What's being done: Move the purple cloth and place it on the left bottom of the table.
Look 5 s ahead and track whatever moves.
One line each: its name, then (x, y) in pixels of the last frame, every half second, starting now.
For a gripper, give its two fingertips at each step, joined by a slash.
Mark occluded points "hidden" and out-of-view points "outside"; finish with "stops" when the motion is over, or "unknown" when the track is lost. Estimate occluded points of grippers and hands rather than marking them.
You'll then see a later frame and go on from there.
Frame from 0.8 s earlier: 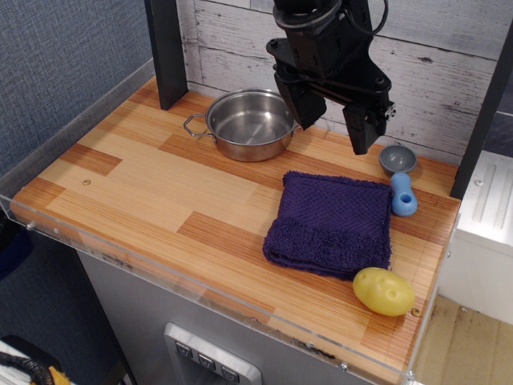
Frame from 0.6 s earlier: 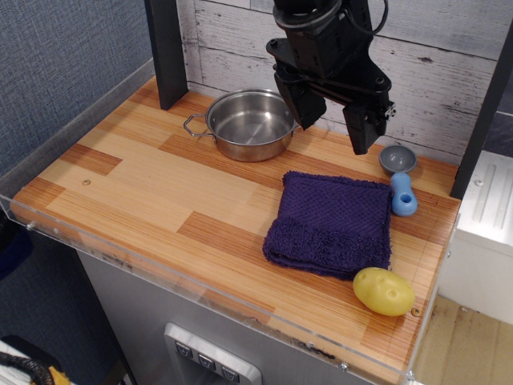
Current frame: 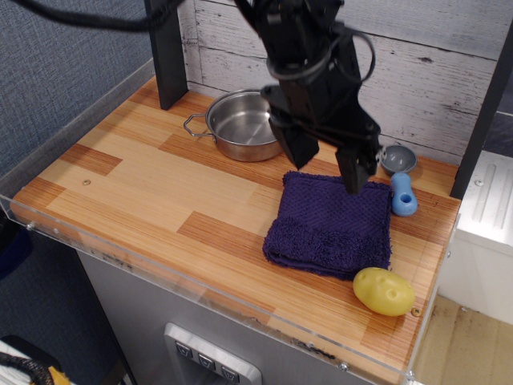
purple cloth: (331, 225) (332, 225) (338, 222) (329, 230) (287, 249) (250, 248) (234, 225) (173, 209) (118, 194) (94, 187) (101, 185)
yellow toy potato: (384, 291) (384, 291) (384, 291) (382, 297) (366, 313) (349, 320) (350, 301) (349, 310) (349, 308) (348, 312) (349, 306)
black robot gripper: (300, 167)/(354, 192) (301, 202)/(353, 230) (308, 214)/(356, 242) (299, 226)/(346, 256) (251, 244)/(300, 276) (211, 246)/(260, 278) (197, 228)/(245, 253) (136, 214)/(185, 234) (80, 202)/(130, 217) (55, 197)/(106, 209) (60, 196)/(114, 205)

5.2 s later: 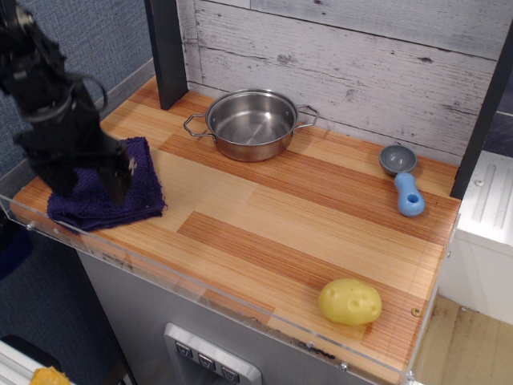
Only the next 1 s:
black robot gripper: (63, 196)/(119, 203) (61, 163)/(119, 169) (54, 125)/(116, 130)

